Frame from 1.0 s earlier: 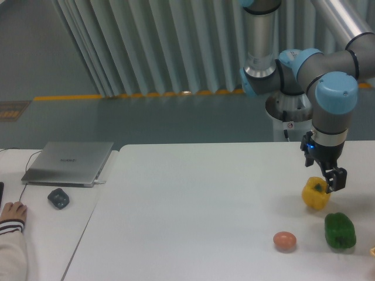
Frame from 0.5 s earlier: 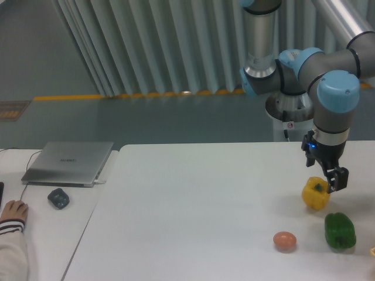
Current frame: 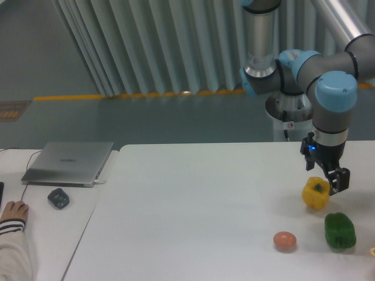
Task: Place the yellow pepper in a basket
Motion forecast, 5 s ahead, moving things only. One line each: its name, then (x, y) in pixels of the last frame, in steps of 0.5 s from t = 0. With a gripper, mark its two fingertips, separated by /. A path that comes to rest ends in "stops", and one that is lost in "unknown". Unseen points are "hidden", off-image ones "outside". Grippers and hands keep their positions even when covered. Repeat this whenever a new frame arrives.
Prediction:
yellow bell pepper: (316, 194) (316, 194) (316, 194) (316, 194) (316, 194) (316, 194) (316, 194) (318, 192) (321, 189) (328, 186) (345, 185)
gripper: (331, 192)/(310, 170) (332, 195)/(309, 174) (342, 192)/(314, 175) (335, 193)/(304, 179) (334, 194)/(305, 180) (333, 197)/(304, 182) (333, 199)/(304, 184) (329, 201)/(303, 187) (321, 197)/(311, 191) (333, 185)/(322, 179) (349, 184)/(337, 178)

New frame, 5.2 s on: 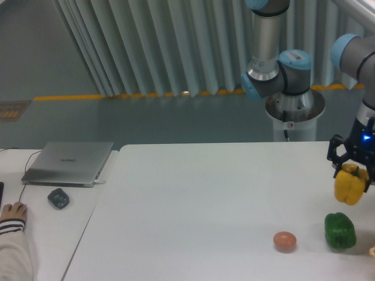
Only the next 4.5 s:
yellow bell pepper: (350, 184) (373, 205) hidden hidden hidden hidden hidden hidden hidden hidden
gripper: (355, 187)/(342, 181) outside/(374, 207) outside outside outside outside outside outside/(374, 216) (366, 204)/(336, 186) (361, 188)/(342, 164)

